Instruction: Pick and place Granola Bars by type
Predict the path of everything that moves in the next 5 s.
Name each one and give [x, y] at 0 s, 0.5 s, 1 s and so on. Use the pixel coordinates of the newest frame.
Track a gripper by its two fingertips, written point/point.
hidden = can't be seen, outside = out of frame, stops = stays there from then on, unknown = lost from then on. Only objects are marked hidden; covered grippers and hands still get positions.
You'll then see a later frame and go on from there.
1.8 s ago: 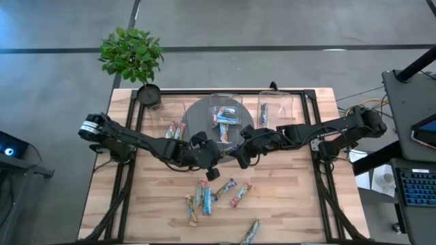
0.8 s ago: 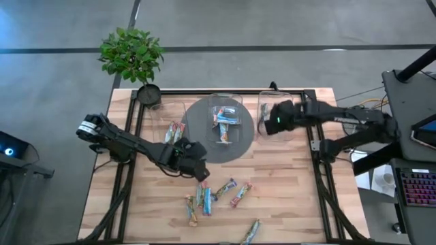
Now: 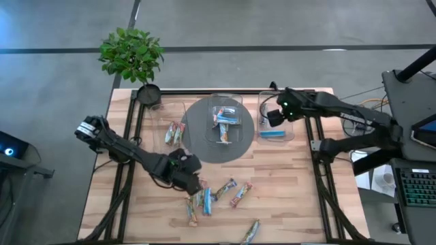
orange-ended granola bar: [191, 210] [191, 210] [191, 210] [191, 210] [191, 210] [191, 209] [191, 207] [195, 205] [197, 191] [210, 155] [214, 146]
robot's left gripper: [196, 168]/[198, 172] [189, 196]/[189, 201] [190, 202]/[188, 206] [199, 200]/[198, 205] [192, 204]/[189, 212] [194, 204]/[189, 210] [192, 200]/[187, 206] [195, 200]/[193, 205] [195, 194]/[195, 197] [206, 149]/[207, 151] [208, 141]/[209, 143]
robot's right gripper: [274, 117]/[283, 115] [269, 140]/[274, 130] [265, 159]/[267, 147] [264, 159]/[268, 148] [264, 159]/[267, 148] [264, 159]/[268, 148] [264, 158]/[268, 148] [263, 158]/[268, 148] [259, 160]/[263, 149] [233, 152]/[238, 150] [225, 141]/[230, 142]

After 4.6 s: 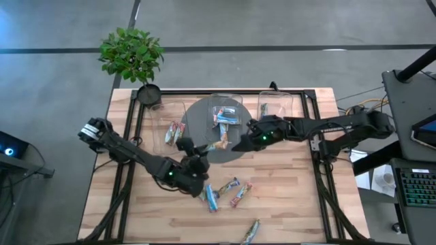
orange-ended granola bar: [213, 147] [214, 145] [216, 144] [217, 142] [217, 142] [221, 137] [226, 135] [231, 133] [235, 131] stops
robot's left gripper: [207, 145]/[208, 147] [210, 141]/[211, 143] [212, 142]/[213, 144] [213, 140]/[214, 142] [214, 142]/[215, 145] [203, 141]/[207, 146] [193, 150]/[198, 154] [191, 158]/[196, 162] [184, 168]/[189, 171] [189, 173]/[195, 175] [200, 181]/[205, 182]
robot's right gripper: [232, 150]/[237, 149] [224, 142]/[229, 143] [217, 142]/[222, 143] [217, 142]/[220, 143] [219, 143]/[221, 143] [223, 134]/[225, 134] [235, 127]/[239, 127] [224, 112]/[231, 108] [240, 140]/[245, 133] [260, 164]/[263, 155] [276, 179]/[278, 170]

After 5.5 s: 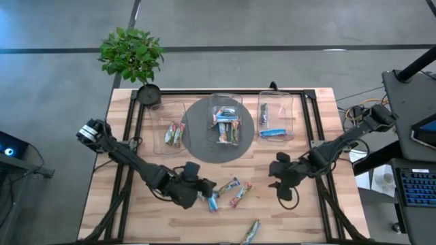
pink-ended granola bar: [240, 195] [240, 195] [240, 195] [240, 195] [240, 195] [240, 194] [237, 189] [224, 170] [220, 166] [221, 165] [219, 162]
robot's left gripper: [211, 181]/[215, 182] [204, 178]/[208, 181] [201, 173]/[205, 176] [197, 169]/[201, 172] [192, 164]/[197, 167] [192, 164]/[196, 167] [191, 163]/[195, 166] [194, 161]/[198, 163] [203, 162]/[205, 164] [205, 161]/[208, 163] [211, 161]/[214, 163]
robot's right gripper: [269, 186]/[269, 176] [261, 198]/[259, 188] [255, 199]/[252, 187] [251, 202]/[244, 188] [248, 195]/[242, 182] [248, 194]/[244, 186] [248, 191]/[247, 187] [229, 173]/[229, 169] [226, 170]/[226, 167] [227, 170]/[227, 166] [225, 165]/[225, 162]

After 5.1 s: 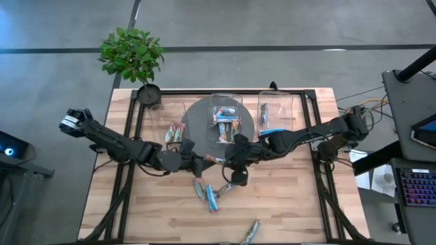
pink-ended granola bar: [219, 161] [219, 161] [219, 160] [202, 147] [171, 131] [170, 135] stops
robot's left gripper: [211, 160]/[214, 162] [212, 159]/[215, 161] [213, 159]/[214, 161] [200, 146]/[202, 148] [163, 125]/[166, 126] [158, 124]/[162, 125] [167, 127]/[174, 130] [192, 145]/[197, 149] [191, 162]/[195, 167] stops
robot's right gripper: [225, 166]/[225, 162] [225, 165]/[225, 162] [224, 164]/[225, 161] [238, 157]/[240, 149] [241, 156]/[245, 145] [241, 154]/[245, 144] [242, 155]/[245, 146] [246, 175]/[246, 165] [238, 186]/[236, 175] [231, 191]/[229, 181] [234, 192]/[231, 182]

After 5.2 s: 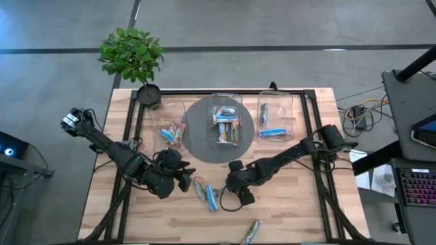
purple-ended granola bar: [228, 187] [237, 169] [246, 151] [277, 118] [273, 116] [270, 118] [268, 122] stops
blue and green granola bar: [251, 233] [251, 233] [251, 233] [251, 233] [251, 233] [251, 233] [251, 233] [251, 233] [251, 229] [251, 219] [251, 209]
robot's right gripper: [234, 192]/[231, 183] [236, 189]/[235, 183] [245, 158]/[246, 156] [279, 123]/[282, 122] [271, 125]/[277, 124] [258, 157]/[260, 150] [269, 204]/[266, 193] [267, 227]/[257, 212] [258, 235]/[248, 219] [255, 228]/[249, 218] [254, 210]/[253, 208]

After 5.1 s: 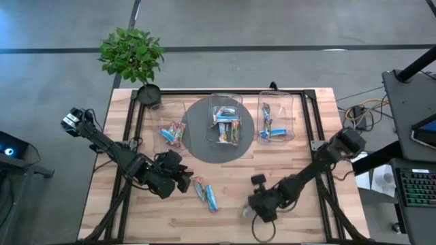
blue and green granola bar: [251, 207] [240, 159] [230, 111] [216, 120] [212, 128] stops
robot's left gripper: [188, 168]/[192, 172] [189, 154]/[194, 157] [183, 125]/[189, 126] [185, 125]/[191, 126] [186, 128]/[192, 130] [194, 155]/[198, 158] [197, 174]/[196, 182] [198, 180]/[195, 187] [199, 178]/[196, 184] [199, 181]/[196, 187] [194, 177]/[193, 180]
robot's right gripper: [253, 202]/[253, 201] [247, 146]/[248, 145] [233, 120]/[234, 120] [215, 125]/[219, 124] [229, 111]/[235, 104] [240, 144]/[241, 133] [244, 157]/[245, 146] [248, 159]/[249, 148] [248, 157]/[249, 147] stops

